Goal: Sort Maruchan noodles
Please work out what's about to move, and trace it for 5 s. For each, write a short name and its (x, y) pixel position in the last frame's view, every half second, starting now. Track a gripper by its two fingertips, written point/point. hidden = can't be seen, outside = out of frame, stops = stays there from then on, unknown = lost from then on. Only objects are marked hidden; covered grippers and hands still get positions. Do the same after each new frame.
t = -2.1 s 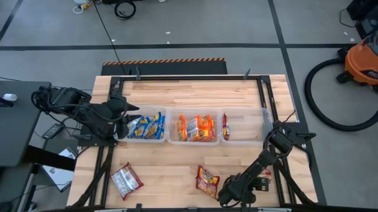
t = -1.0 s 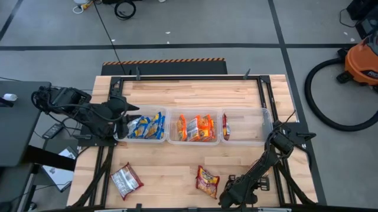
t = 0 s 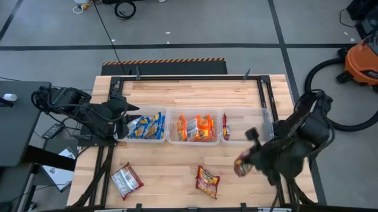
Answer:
red Maruchan noodle packet: (244, 163) (232, 137) (227, 120) (231, 123) (233, 125) (234, 128) (234, 128) (232, 126) (237, 127) (235, 127) (232, 126)
robot's right gripper: (241, 164)/(241, 163) (231, 123)/(231, 122) (230, 115)/(230, 114) (231, 116)/(231, 115) (230, 119)/(230, 118) (238, 131)/(237, 130) (231, 134)/(231, 134) (230, 131)/(229, 130) (234, 131)/(234, 131) (231, 133)/(231, 133) (230, 131)/(230, 131)

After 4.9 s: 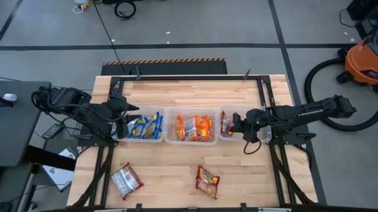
robot's right gripper: (230, 131)/(230, 131) (231, 129)/(231, 129) (231, 128)/(230, 127) (231, 130)/(228, 128) (233, 129)/(230, 125) (244, 132)/(241, 129) (242, 131)/(241, 131) (233, 128)/(233, 128) (232, 132)/(232, 131) (231, 128)/(229, 127) (235, 127)/(233, 126)

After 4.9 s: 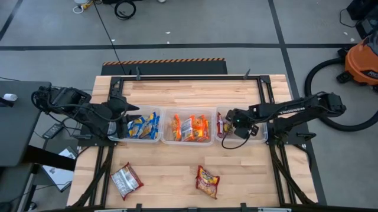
robot's right gripper: (235, 127)/(233, 126) (230, 130)/(228, 129) (227, 131)/(225, 129) (232, 132)/(229, 130) (229, 135)/(226, 133) (234, 134)/(231, 131) (234, 134)/(232, 132) (244, 133)/(241, 131) (235, 129)/(234, 127) (235, 129)/(234, 128) (234, 121)/(232, 119)

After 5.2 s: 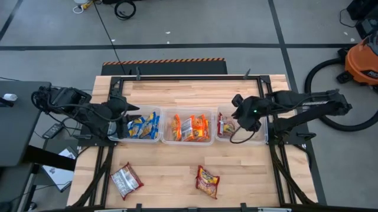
red Maruchan noodle packet: (207, 182) (207, 182) (207, 182) (207, 182) (210, 182) (216, 185) (216, 183) (217, 173) (217, 164) (223, 154) (239, 141)
robot's right gripper: (233, 118)/(232, 116) (223, 145)/(221, 142) (201, 177)/(197, 169) (207, 183)/(202, 177) (208, 186)/(204, 180) (212, 181)/(208, 174) (212, 177)/(208, 171) (214, 177)/(211, 172) (213, 174)/(213, 173) (224, 163)/(224, 162) (238, 131)/(238, 131)

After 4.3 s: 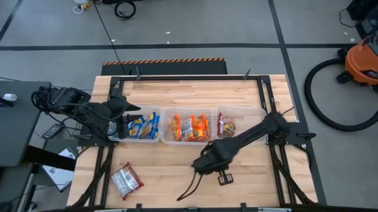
red Maruchan noodle packet: (217, 159) (233, 146) (248, 134) (249, 128) (239, 127) (235, 127) (236, 127) stops
robot's right gripper: (220, 167)/(220, 166) (230, 145)/(230, 144) (251, 124)/(251, 124) (256, 125)/(256, 125) (239, 121)/(239, 121) (233, 123)/(234, 123) (233, 122)/(237, 122) (235, 122)/(239, 122) (240, 121)/(243, 120) (232, 110)/(236, 109) (221, 113)/(223, 111)

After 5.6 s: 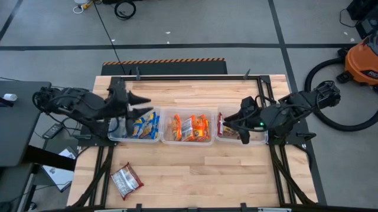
red and white Maruchan noodle packet: (126, 181) (126, 181) (126, 181) (126, 181) (126, 181) (125, 182) (126, 182) (133, 173) (173, 139) (190, 110) (207, 92)
robot's left gripper: (151, 100)/(152, 108) (156, 146)/(156, 152) (131, 175)/(135, 182) (139, 189)/(143, 198) (145, 181)/(142, 190) (138, 181)/(135, 190) (138, 186)/(137, 187) (149, 185)/(149, 185) (176, 142)/(176, 142) (194, 101)/(194, 102) (202, 82)/(202, 82)
robot's right gripper: (223, 124)/(224, 120) (223, 124)/(224, 119) (222, 116)/(223, 112) (221, 118)/(222, 113) (221, 118)/(222, 114) (222, 122)/(223, 117) (222, 121)/(223, 117) (220, 130)/(220, 125) (225, 117)/(227, 110) (228, 109)/(233, 98) (221, 102)/(231, 87)

